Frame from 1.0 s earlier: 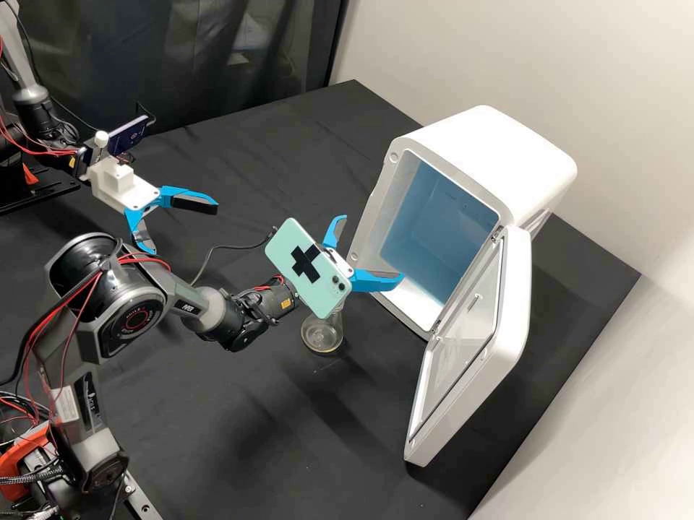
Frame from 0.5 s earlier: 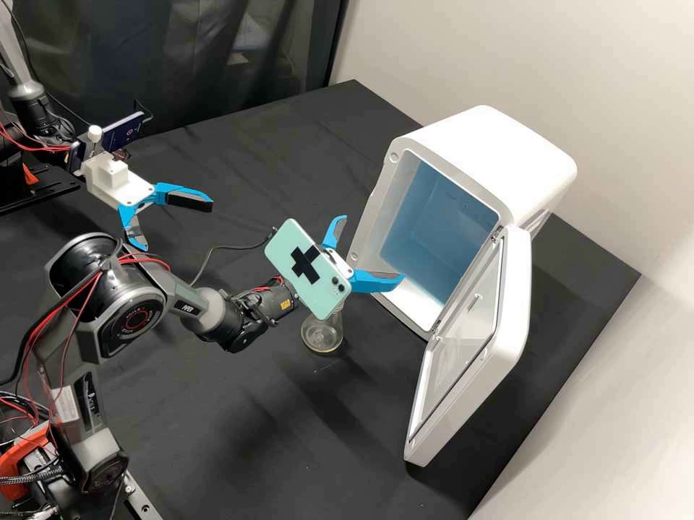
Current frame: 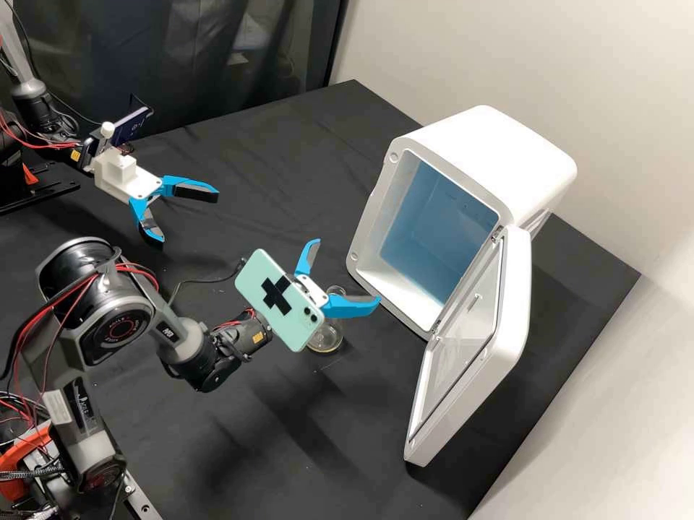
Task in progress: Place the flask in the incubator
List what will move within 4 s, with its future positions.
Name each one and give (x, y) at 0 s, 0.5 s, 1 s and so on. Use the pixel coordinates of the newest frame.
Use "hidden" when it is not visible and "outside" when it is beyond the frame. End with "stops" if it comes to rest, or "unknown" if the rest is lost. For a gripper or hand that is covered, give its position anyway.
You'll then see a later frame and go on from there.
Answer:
clear glass flask: (326, 323) (326, 323) (327, 323) (333, 324) (340, 325) (351, 330) (367, 340) stops
robot's right gripper: (345, 287) (329, 309) (331, 317) (338, 319) (346, 329) (364, 347) (379, 357) stops

